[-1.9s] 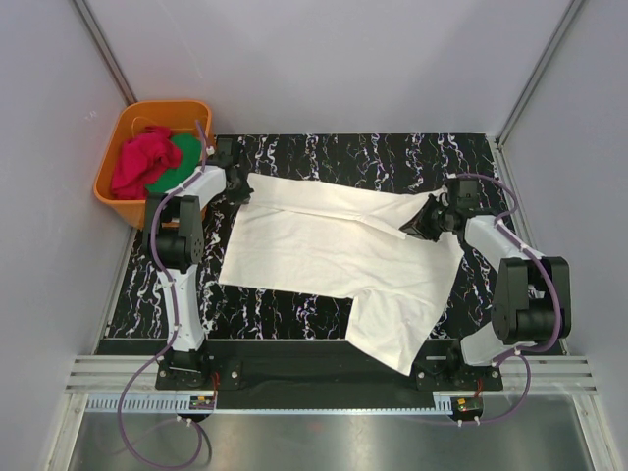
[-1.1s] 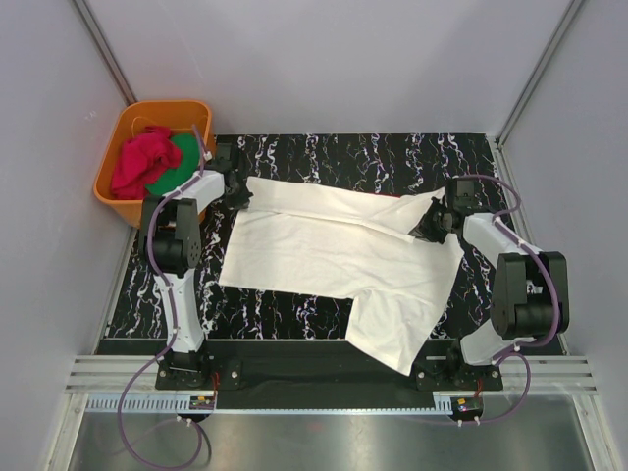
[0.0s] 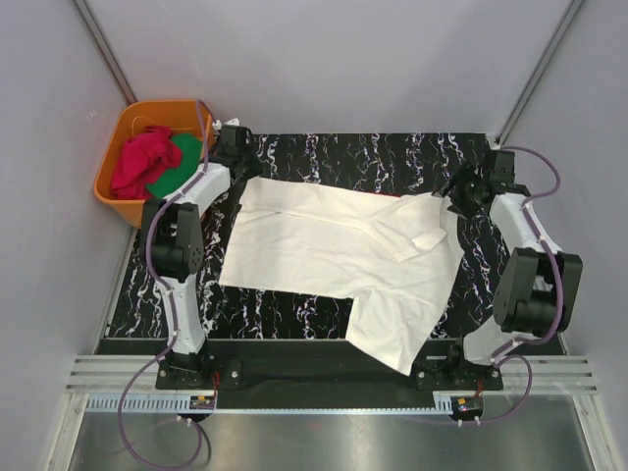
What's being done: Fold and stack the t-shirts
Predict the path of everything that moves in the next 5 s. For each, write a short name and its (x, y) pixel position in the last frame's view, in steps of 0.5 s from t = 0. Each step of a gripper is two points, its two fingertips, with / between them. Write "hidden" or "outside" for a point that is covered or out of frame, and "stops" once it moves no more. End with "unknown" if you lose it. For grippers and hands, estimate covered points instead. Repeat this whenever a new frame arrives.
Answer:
robot's left gripper: (255, 173)/(262, 171) (259, 185)/(266, 181) (258, 184)/(263, 179) (259, 184)/(264, 179) (249, 180)/(263, 170) (295, 206)/(307, 201) (397, 239)/(409, 246) (389, 241)/(399, 249) (395, 245)/(396, 246) (395, 245)/(395, 245) (393, 237)/(393, 237)
robot's right gripper: (434, 195)/(448, 208) (435, 188)/(449, 200) (446, 190)/(446, 190) (457, 187)/(457, 187) (459, 184)/(468, 196) (445, 217)/(458, 234) (434, 232)/(445, 249) (438, 227)/(449, 244) (440, 231)/(447, 242) (443, 229)/(446, 234) (444, 235)/(444, 235)

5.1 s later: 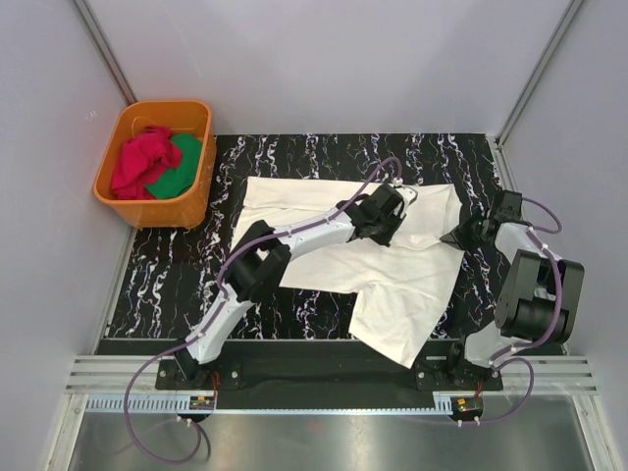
robot's left gripper: (390, 239)/(390, 239) (386, 243)/(386, 243) (380, 246)/(380, 246) (363, 210)/(380, 219) (292, 164)/(306, 162) (276, 186)/(287, 181) (271, 186)/(282, 181) (269, 185)/(279, 180) (267, 184)/(277, 178) stops
robot's right gripper: (442, 239)/(442, 239) (435, 258)/(435, 258) (435, 263)/(435, 263) (454, 199)/(468, 213) (442, 190)/(455, 202) (453, 193)/(453, 193) (454, 190)/(459, 194) (455, 184)/(461, 191) (452, 183)/(456, 189) (458, 188)/(458, 188) (457, 178)/(457, 178)

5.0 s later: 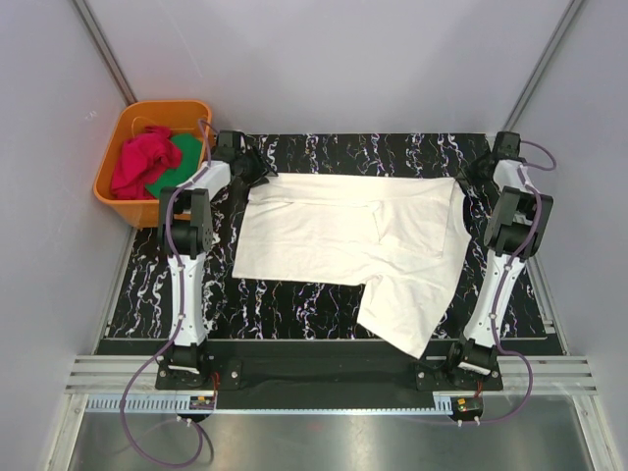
white t-shirt: (361, 244) (362, 240) (362, 240) (361, 239) (358, 236) (358, 235) (358, 235) (358, 235) (357, 235) (349, 236) (348, 236)
robot's left gripper: (266, 181)/(275, 174) (258, 180)/(274, 171) (249, 182)/(269, 176) (278, 210)/(298, 207) (255, 201)/(275, 195) (234, 239)/(254, 231) (220, 263)/(237, 252) (226, 272)/(238, 263) (232, 265)/(232, 265) (217, 256)/(217, 256) (218, 259)/(218, 259)
robot's right gripper: (457, 179)/(457, 179) (459, 169)/(465, 177) (437, 166)/(457, 179) (388, 220)/(411, 226) (371, 207)/(395, 210) (406, 217)/(434, 226) (432, 288)/(444, 300) (437, 294)/(448, 309) (440, 292)/(453, 309) (426, 293)/(440, 308) (411, 305)/(423, 316)

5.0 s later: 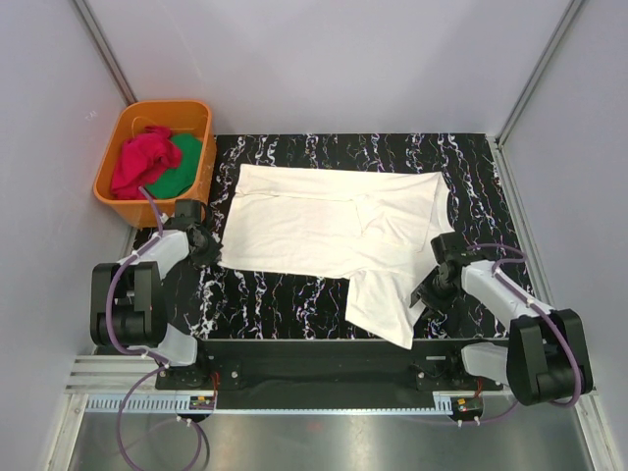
white t-shirt: (348, 236) (349, 236) (349, 236) (350, 239) (352, 238) (346, 219) (345, 215) stops
robot's left gripper: (218, 259)/(218, 259) (219, 259)/(220, 259) (221, 257)/(221, 257) (220, 267)/(220, 267) (218, 257)/(218, 257) (222, 227)/(222, 227) (225, 220)/(225, 220) (228, 212)/(228, 212) (228, 210)/(229, 210) (230, 201)/(230, 201) (223, 205)/(241, 192)
robot's right gripper: (412, 306)/(423, 316) (414, 307)/(422, 315) (420, 307)/(420, 307) (428, 305)/(428, 305) (430, 275)/(430, 275) (432, 225)/(432, 225) (437, 210)/(437, 210) (435, 199)/(435, 199) (438, 197)/(438, 197) (436, 195)/(436, 195) (437, 184)/(445, 193)

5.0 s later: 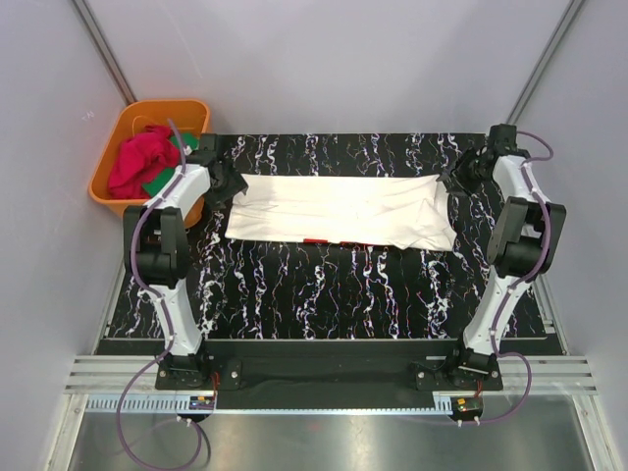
robot's left gripper: (223, 205)/(242, 192) (254, 200)/(259, 198) (263, 218)/(264, 218) (262, 228)/(263, 228) (262, 227)/(262, 227) (257, 226)/(260, 224) (279, 193)/(283, 191) (359, 224)/(360, 224) (372, 226)/(372, 226) (374, 221)/(374, 221) (363, 225)/(368, 223)
robot's right gripper: (437, 180)/(446, 190) (352, 215)/(361, 220) (349, 228)/(349, 228) (352, 233)/(352, 233) (352, 217)/(352, 217) (352, 211)/(353, 211) (351, 200)/(369, 205) (407, 222)/(415, 226) (426, 220)/(431, 224) (424, 219)/(429, 224) (429, 193)/(441, 205)

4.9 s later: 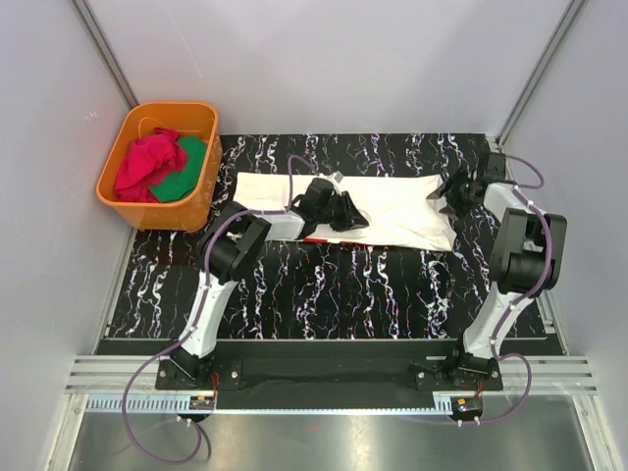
robot's left gripper: (364, 224)/(368, 223) (367, 208)/(377, 200) (360, 225)/(370, 215) (360, 223)/(370, 213) (363, 219)/(372, 210) (364, 212)/(368, 208) (367, 207)/(367, 207) (361, 208)/(361, 208) (357, 213)/(357, 213) (355, 216)/(358, 212) (370, 220)/(380, 215)
robot's right gripper: (428, 198)/(440, 210) (425, 197)/(432, 203) (425, 194)/(432, 199) (422, 199)/(430, 204) (422, 199)/(429, 204) (421, 199)/(428, 204) (425, 203)/(425, 203) (425, 203)/(425, 203) (428, 203)/(428, 203) (427, 202)/(429, 204) (435, 196)/(447, 206)

